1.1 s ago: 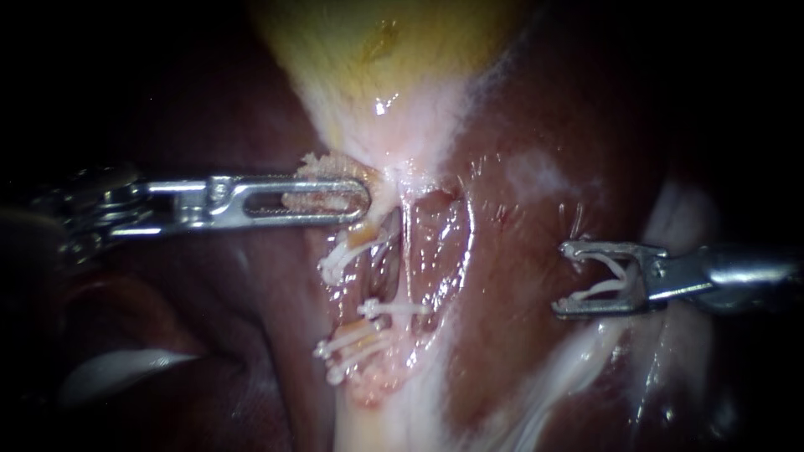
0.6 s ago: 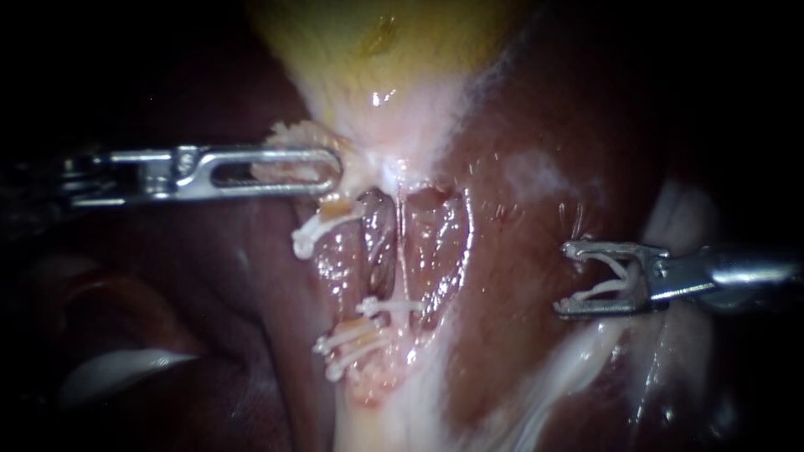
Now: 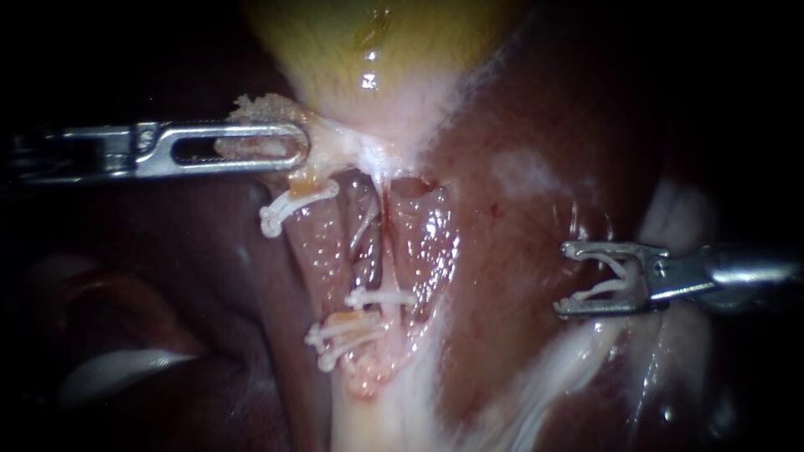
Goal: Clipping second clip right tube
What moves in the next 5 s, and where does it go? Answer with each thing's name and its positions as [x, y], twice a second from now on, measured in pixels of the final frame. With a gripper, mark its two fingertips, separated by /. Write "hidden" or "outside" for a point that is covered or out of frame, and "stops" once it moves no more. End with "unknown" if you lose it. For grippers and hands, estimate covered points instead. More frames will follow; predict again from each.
white surgical clip: [598, 276] [601, 276] [587, 280] [537, 282] [474, 272] [422, 267] [394, 272] [385, 281] [382, 288] [381, 294] [381, 299]
right gripper: [563, 249]/[555, 308] [565, 246]/[558, 309] [550, 248]/[543, 315] [499, 249]/[489, 318] [440, 241]/[424, 306] [392, 239]/[369, 300] [363, 246]/[343, 306] [353, 256]/[338, 315] [350, 265]/[337, 322] [346, 272]/[337, 329] [341, 279]/[337, 335]

